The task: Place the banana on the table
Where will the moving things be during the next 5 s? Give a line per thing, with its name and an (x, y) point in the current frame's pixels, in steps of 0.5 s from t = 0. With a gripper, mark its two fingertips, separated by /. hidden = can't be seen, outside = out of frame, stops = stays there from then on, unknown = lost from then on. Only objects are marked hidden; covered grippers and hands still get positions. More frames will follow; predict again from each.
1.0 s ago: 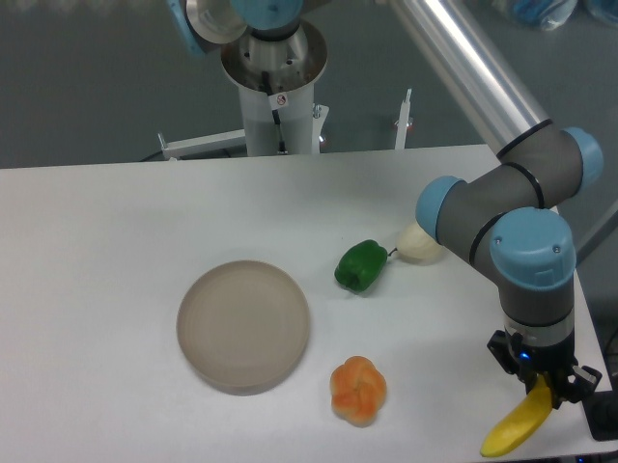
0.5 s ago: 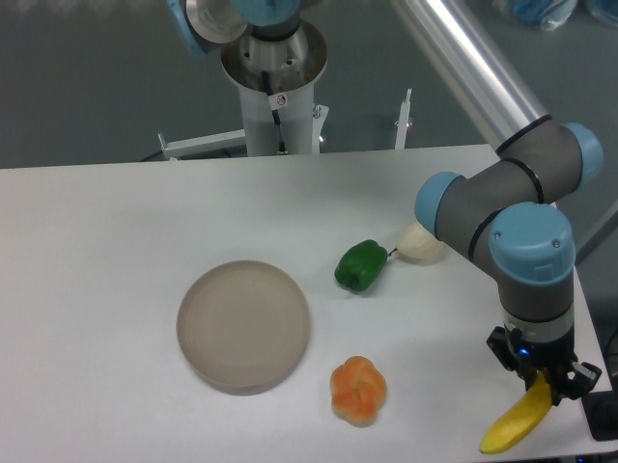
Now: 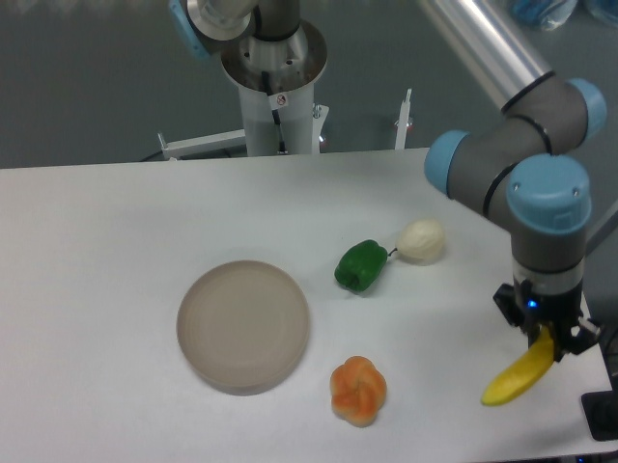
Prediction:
yellow banana: (527, 353) (513, 286) (483, 295) (457, 309) (430, 324) stops
gripper: (554, 353)/(537, 345) (538, 288)/(524, 280) (497, 307)/(482, 301) (467, 328)/(453, 323) (448, 322)/(435, 317) (441, 323)/(428, 317) (442, 323)/(428, 317) (444, 325)/(428, 318) (466, 334)/(426, 317) (495, 356)/(438, 333) (522, 360)/(461, 336)

